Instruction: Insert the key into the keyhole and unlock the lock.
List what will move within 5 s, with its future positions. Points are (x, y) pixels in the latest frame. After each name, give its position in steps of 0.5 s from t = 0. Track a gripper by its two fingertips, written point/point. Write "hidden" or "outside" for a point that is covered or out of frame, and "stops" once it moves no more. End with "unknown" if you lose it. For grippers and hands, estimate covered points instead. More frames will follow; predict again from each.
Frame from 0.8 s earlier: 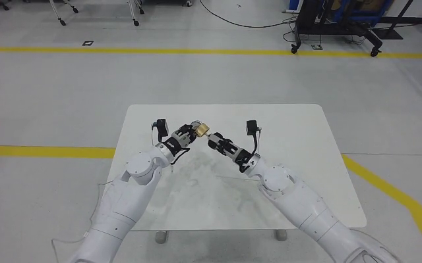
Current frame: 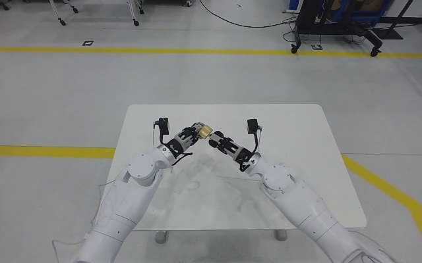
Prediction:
brass padlock: (202, 130) (199, 129) (197, 126) (199, 128) (200, 128) (202, 127) (208, 134) (213, 142) (218, 148) (223, 153) (226, 156)
small silver key: (210, 136) (206, 135) (204, 131) (206, 134) (207, 135) (209, 133) (212, 142) (216, 152) (222, 157) (230, 160) (234, 162)
robot's left gripper: (205, 125)/(205, 124) (201, 123)/(201, 123) (199, 120)/(199, 119) (201, 121)/(201, 121) (202, 122)/(202, 122) (202, 121)/(202, 121) (199, 119)/(199, 119) (209, 130)/(209, 130) (227, 152)/(228, 151) (214, 145)/(228, 126) (175, 121)/(177, 116)
robot's right gripper: (210, 134)/(210, 134) (209, 131)/(213, 138) (223, 123)/(211, 143) (210, 127)/(204, 137) (206, 132)/(206, 132) (211, 128)/(211, 128) (218, 119)/(207, 132) (296, 108)/(269, 124) (326, 105)/(293, 119) (326, 105)/(294, 119) (387, 91)/(330, 97)

